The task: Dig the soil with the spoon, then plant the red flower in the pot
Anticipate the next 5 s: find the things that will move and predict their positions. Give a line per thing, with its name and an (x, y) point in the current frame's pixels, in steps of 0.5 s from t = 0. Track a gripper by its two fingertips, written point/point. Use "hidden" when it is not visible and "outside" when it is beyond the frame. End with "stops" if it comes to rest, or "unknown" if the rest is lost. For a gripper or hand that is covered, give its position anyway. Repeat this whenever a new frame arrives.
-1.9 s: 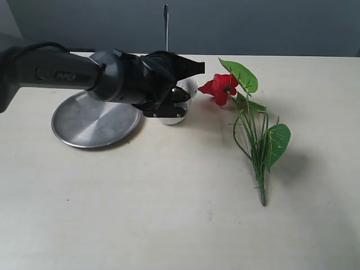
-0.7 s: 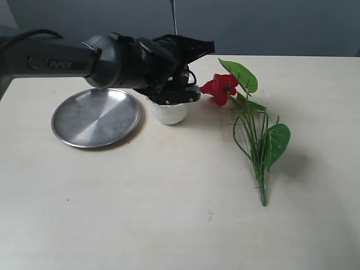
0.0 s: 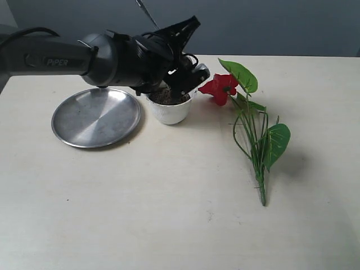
metal spoon: (164, 42) (147, 56) (141, 66) (139, 67) (136, 75) (134, 82) (132, 84) (131, 78) (146, 81) (152, 82) (154, 67)
left gripper: (165, 53)/(169, 51) (151, 62)/(154, 59) (144, 70)/(146, 66) (143, 71)/(145, 67) (140, 77)/(141, 73) (138, 83)/(137, 80) (135, 84)/(134, 80) (134, 77)/(132, 74) (148, 81)/(145, 78) (154, 83)/(150, 80) (155, 69)/(151, 66)

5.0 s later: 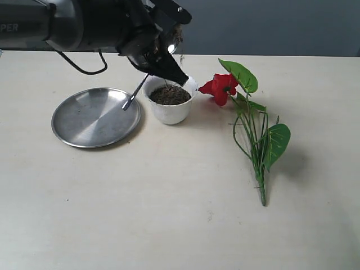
metal spoon: (154, 67) (120, 65) (85, 63) (77, 85) (77, 101) (82, 95) (89, 95) (93, 105) (96, 114) stops
left gripper: (155, 69)/(151, 66) (122, 61)/(119, 59) (89, 53)/(86, 53) (82, 76)/(78, 75) (80, 95)/(76, 94) (84, 92)/(80, 92) (91, 94)/(86, 94) (95, 105)/(91, 105) (97, 114)/(93, 114) stops

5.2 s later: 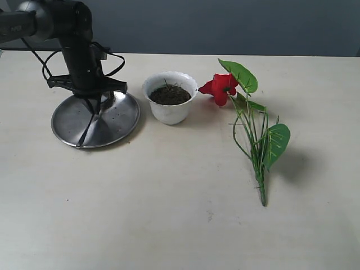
left gripper: (98, 114)/(92, 114) (103, 115)/(87, 113) (91, 77)/(82, 76) outside outside outside outside outside outside outside outside

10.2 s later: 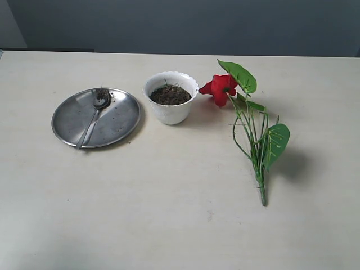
red flower with green leaves: (251, 121) (251, 121) (251, 121) (251, 121) (251, 121) (251, 121) (251, 121) (257, 122) (261, 122) (257, 122) (257, 123)
right gripper: outside outside (255, 77)/(304, 82) (245, 82)/(295, 84) (228, 89)/(280, 88) (226, 108)/(278, 106) (231, 125)/(285, 125) (238, 132)/(291, 130) (243, 133)/(296, 128) (240, 123)/(292, 114) (239, 128)/(289, 119)

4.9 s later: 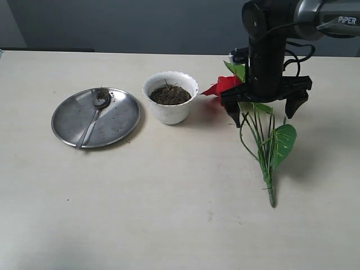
red flower with green leaves: (257, 123) (258, 123) (257, 123) (258, 126) (258, 126) (258, 126) (258, 126) (253, 126) (245, 127) (247, 102) (260, 25)
right gripper: (238, 127)/(289, 118) (241, 132)/(292, 123) (235, 137)/(285, 130) (235, 146)/(283, 138) (235, 146)/(283, 138) (235, 146)/(283, 137) (235, 146)/(283, 138) (236, 146)/(268, 141) (236, 147)/(244, 145) (240, 116)/(249, 114) (255, 32)/(264, 31)

